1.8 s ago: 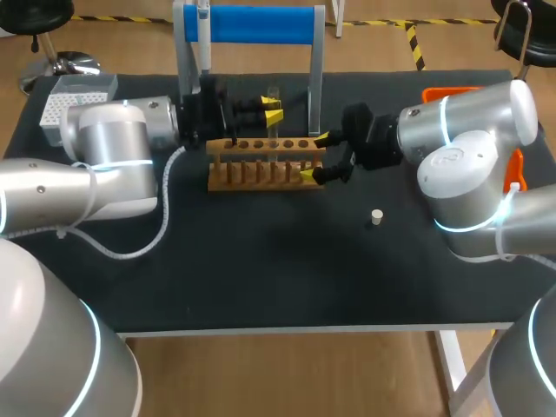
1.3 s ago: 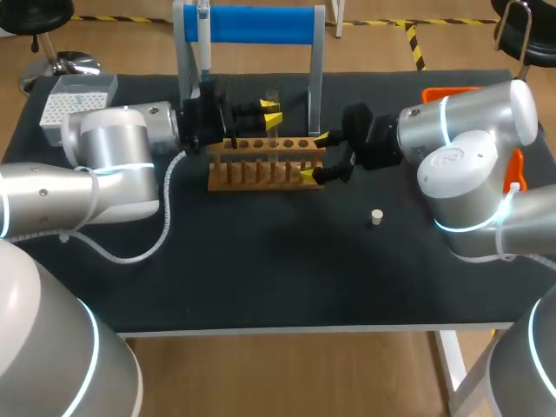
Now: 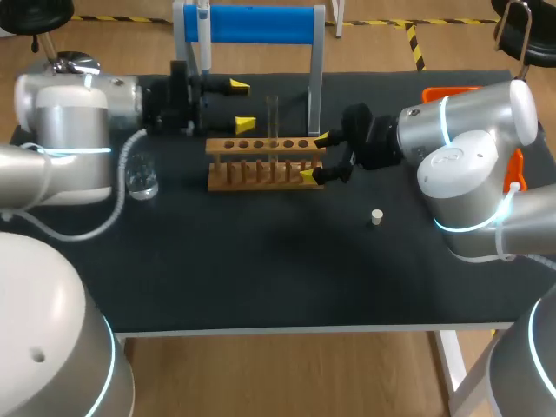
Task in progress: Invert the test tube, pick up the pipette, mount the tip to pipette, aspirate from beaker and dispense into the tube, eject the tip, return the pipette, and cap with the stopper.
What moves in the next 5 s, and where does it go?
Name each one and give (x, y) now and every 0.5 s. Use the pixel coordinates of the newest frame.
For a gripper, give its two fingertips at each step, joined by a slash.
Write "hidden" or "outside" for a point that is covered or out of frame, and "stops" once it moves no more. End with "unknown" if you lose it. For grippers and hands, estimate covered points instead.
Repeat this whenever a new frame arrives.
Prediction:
robot's left gripper: (251, 90)/(256, 119) (208, 86)/(214, 115) (207, 87)/(213, 115) (131, 84)/(148, 107) (61, 92)/(89, 106) (61, 92)/(94, 104) (61, 93)/(95, 105) (56, 97)/(91, 106) (52, 92)/(87, 99) (51, 90)/(86, 96) (58, 92)/(88, 97)

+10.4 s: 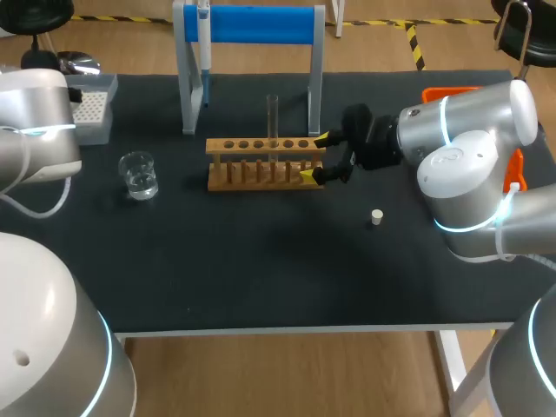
blue pipette tip: hidden hidden hidden hidden (100, 68) (106, 70) (114, 72) (139, 81) (170, 93) (175, 101) (185, 103)
robot's left gripper: (78, 94)/(81, 94) (78, 87)/(80, 87) (74, 80)/(77, 81) (73, 74)/(76, 74) (91, 59)/(94, 60) (100, 50)/(102, 52) (101, 52)/(103, 54) (137, 64)/(138, 66) (179, 81)/(180, 83) (179, 86)/(180, 88) (186, 89)/(186, 91)

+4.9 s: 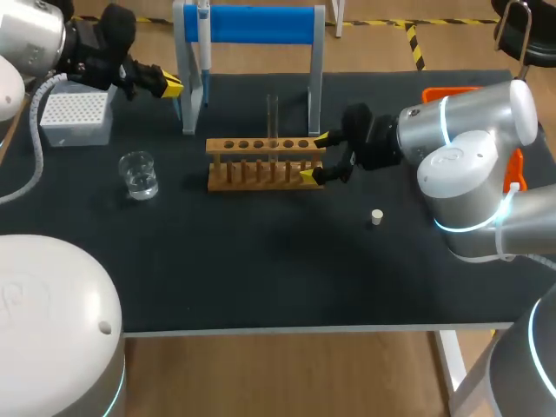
blue pipette tip: (175, 101) (223, 112) (263, 123) (273, 126) stops
robot's left gripper: (180, 86)/(181, 88) (228, 93)/(228, 95) (275, 106)/(275, 108) (283, 109)/(284, 112) stops
robot's right gripper: (300, 175)/(312, 147) (300, 175)/(312, 147) (300, 175)/(312, 147) (300, 175)/(312, 147) (300, 175)/(312, 147) (304, 170)/(312, 137) (322, 169)/(322, 131) (308, 160)/(305, 126) (290, 153)/(287, 117) (271, 145)/(269, 111) (261, 131)/(260, 117)

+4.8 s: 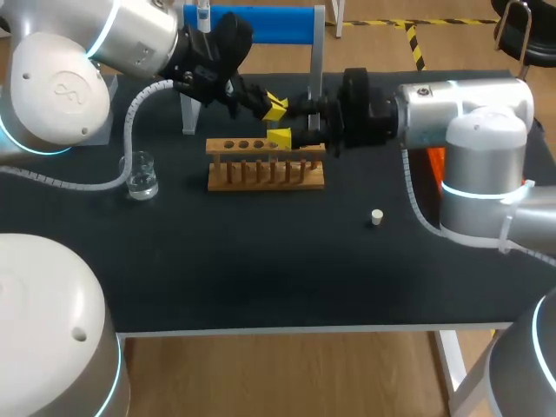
blue pipette tip: (275, 128) (275, 128) (275, 128) (298, 136) (328, 147) (357, 157) (369, 162) (380, 167) stops
robot's left gripper: (283, 110)/(284, 112) (283, 110)/(284, 112) (283, 110)/(284, 112) (281, 104)/(286, 118) (277, 95)/(290, 127) (277, 95)/(290, 127) (277, 95)/(290, 127) (277, 96)/(290, 128) (277, 96)/(290, 128) (218, 80)/(240, 104) (188, 74)/(223, 91)
robot's right gripper: (264, 134)/(262, 114) (259, 131)/(258, 118) (258, 129)/(258, 124) (261, 130)/(261, 128) (301, 148)/(301, 146) (348, 159)/(347, 157) (364, 168)/(364, 166) stops

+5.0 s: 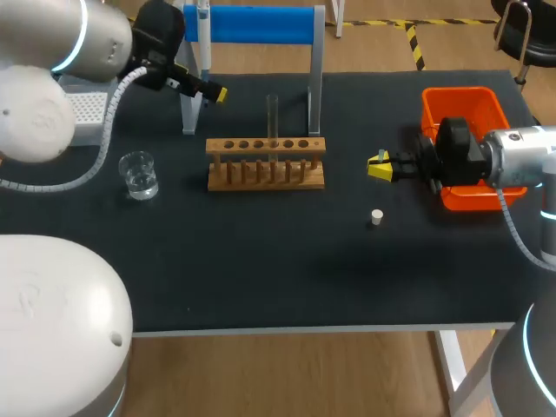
robot's left gripper: (188, 74)/(223, 91) (186, 67)/(227, 80) (183, 55)/(227, 65) (182, 42)/(228, 49) (186, 35)/(231, 38) (184, 37)/(227, 40) (182, 39)/(224, 41) (181, 34)/(223, 35) (183, 29)/(224, 30) stops

